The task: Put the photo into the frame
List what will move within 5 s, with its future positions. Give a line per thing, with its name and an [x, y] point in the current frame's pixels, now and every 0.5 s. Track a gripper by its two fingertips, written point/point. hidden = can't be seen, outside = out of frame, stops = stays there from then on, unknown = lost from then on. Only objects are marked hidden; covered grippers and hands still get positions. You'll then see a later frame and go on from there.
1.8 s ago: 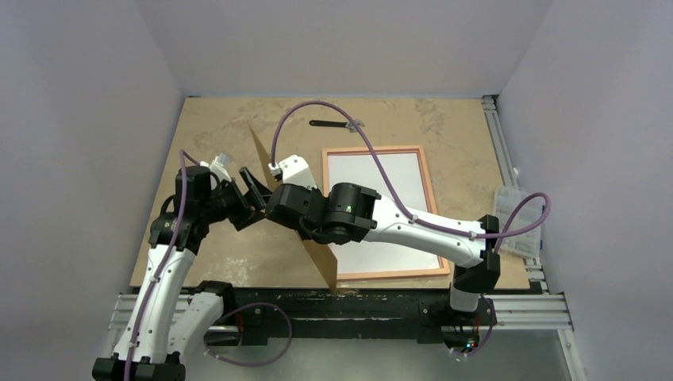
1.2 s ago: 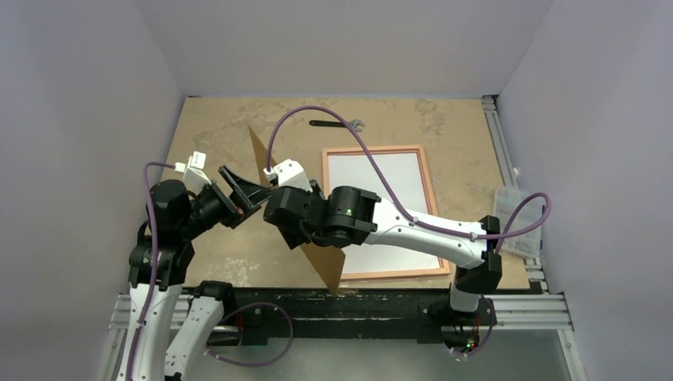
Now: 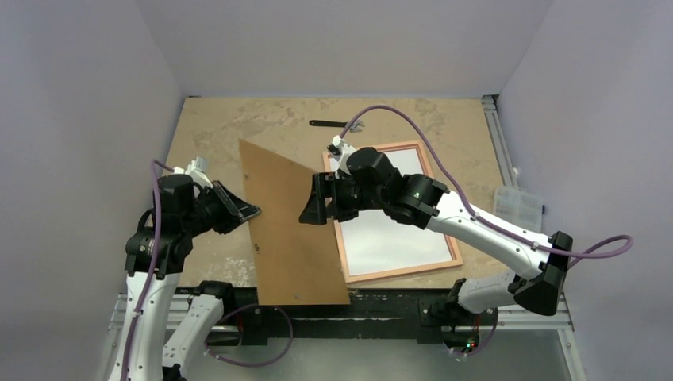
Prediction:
brown backing board: [293, 229] [289, 225] [291, 211] [310, 200] [318, 196] [322, 196] [326, 197] [336, 193] [360, 160] [391, 128] [403, 125]
robot's left gripper: [258, 209]/[259, 208] [241, 213]/[242, 213] [245, 206]/[246, 205] [260, 194]/[260, 194] [262, 191]/[263, 191] [264, 193]/[265, 192] [255, 203]/[269, 190] [246, 218]/[268, 199] [256, 234]/[277, 215] [290, 238]/[311, 224] [333, 229]/[354, 223]
robot's right gripper: [301, 218]/[321, 213] [314, 214]/[336, 212] [354, 195]/[375, 199] [359, 186]/[363, 191] [363, 185]/[361, 188] [365, 187]/[364, 187] [363, 187]/[363, 187] [367, 182]/[367, 183] [393, 153]/[393, 154] [425, 128]/[425, 129] [433, 130]/[433, 131]

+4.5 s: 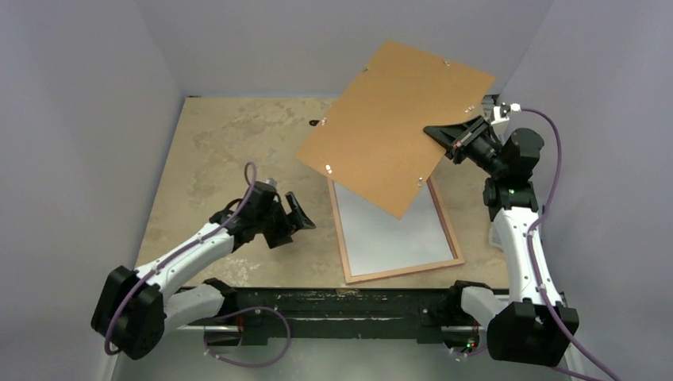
brown backing board: [393, 125] [403, 126] [411, 128] [409, 136] [406, 152] [402, 164] [396, 169] [376, 183] [362, 198] [355, 209] [357, 212]
wooden picture frame: [389, 209] [389, 209] [386, 210] [372, 214] [355, 216] [350, 219] stops
robot's left gripper: [293, 239]/[314, 225] [333, 229]/[354, 223] [335, 232]/[339, 231] [312, 232]/[316, 231] [297, 233]/[301, 233] [278, 233]/[307, 235] [272, 226]/[302, 220] [273, 231]/[294, 216] [263, 225]/[286, 213] [274, 231]/[294, 225] [283, 235]/[294, 232]
robot's right gripper: [426, 128]/[426, 129] [433, 130]/[433, 131] [438, 131]/[439, 132] [436, 137]/[436, 138] [429, 150]/[430, 151] [424, 161]/[425, 162] [423, 165]/[423, 165] [404, 174]/[405, 175] [380, 182]/[381, 182] [381, 195]/[381, 196] [382, 197]/[382, 197]

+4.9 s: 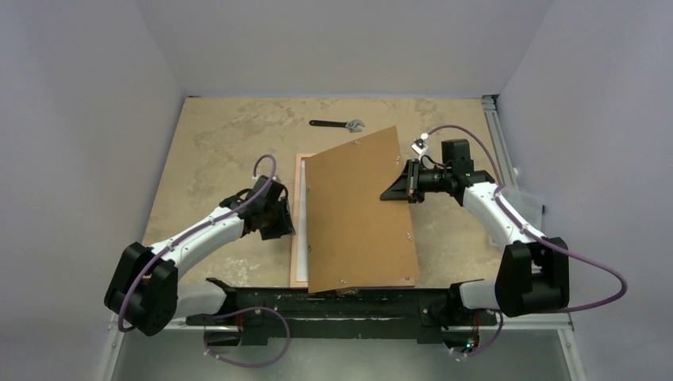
brown backing board: [357, 212] [354, 212] [354, 210] [354, 209] [354, 209] [354, 208] [352, 208] [350, 207] [348, 209] [346, 212] [341, 217]
robot's right gripper: [381, 196]/[382, 197] [382, 196]/[382, 197] [380, 196]/[381, 197] [380, 192]/[380, 192] [379, 194]/[380, 195] [379, 195]/[380, 196] [377, 195]/[377, 196] [374, 196]/[374, 196] [373, 198]/[374, 198] [371, 201]/[372, 202] [368, 209]/[374, 212]

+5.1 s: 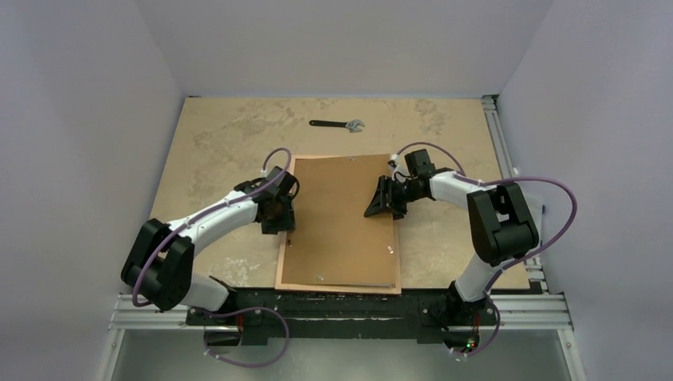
robot's left gripper: [278, 232]/[291, 230] [270, 218]/[293, 214] [266, 218]/[291, 213] [265, 219]/[290, 214] [264, 220]/[289, 216] [264, 221]/[289, 217] [264, 222]/[289, 217] [266, 225]/[291, 221] [272, 242]/[296, 238] [287, 240]/[308, 233] [280, 242]/[303, 236]
robot's right gripper: [366, 215]/[375, 219] [363, 219]/[379, 224] [358, 220]/[380, 223] [358, 220]/[384, 222] [362, 219]/[389, 220] [361, 221]/[390, 218] [367, 218]/[396, 213] [369, 217]/[399, 214] [375, 230]/[403, 233] stops

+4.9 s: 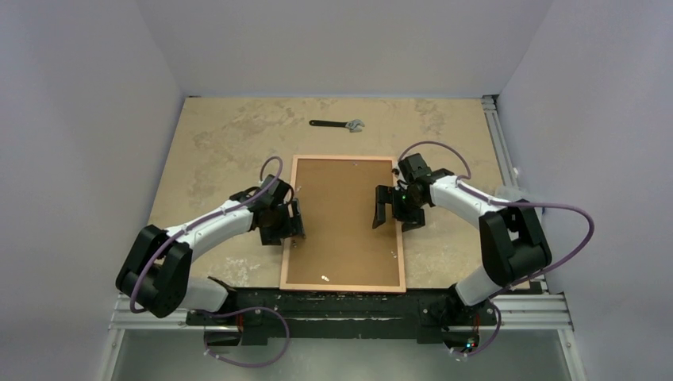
robot's left gripper: [281, 242]/[304, 236] [279, 243]/[300, 237] [285, 242]/[293, 240] [285, 242]/[293, 240] [280, 242]/[297, 237] [273, 238]/[291, 233] [273, 238]/[290, 234] [279, 242]/[291, 239] [286, 239]/[288, 239] [287, 239]/[289, 239] [281, 235]/[304, 229]
robot's right gripper: [374, 226]/[401, 229] [374, 233]/[401, 236] [373, 233]/[400, 237] [373, 233]/[400, 237] [373, 234]/[402, 232] [345, 231]/[371, 223] [322, 246]/[325, 245] [323, 246]/[324, 246] [323, 247]/[324, 246] [323, 246]/[324, 246] [316, 247]/[329, 242]

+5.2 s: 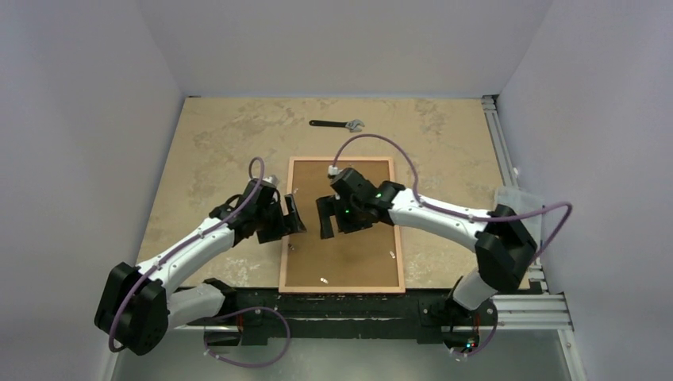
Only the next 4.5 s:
robot's left gripper: [282, 236]/[304, 229] [277, 242]/[301, 231] [274, 245]/[297, 234] [276, 243]/[299, 233] [276, 243]/[299, 233] [278, 242]/[300, 232] [279, 241]/[302, 231] [281, 239]/[302, 231] [273, 230]/[294, 222] [288, 213]/[294, 211]
robot's right gripper: [323, 235]/[349, 228] [380, 233]/[410, 235] [388, 248]/[415, 248] [387, 251]/[401, 249] [386, 255]/[403, 253] [393, 253]/[401, 253] [396, 249]/[404, 248] [396, 249]/[403, 248] [394, 249]/[403, 248] [385, 242]/[407, 241]

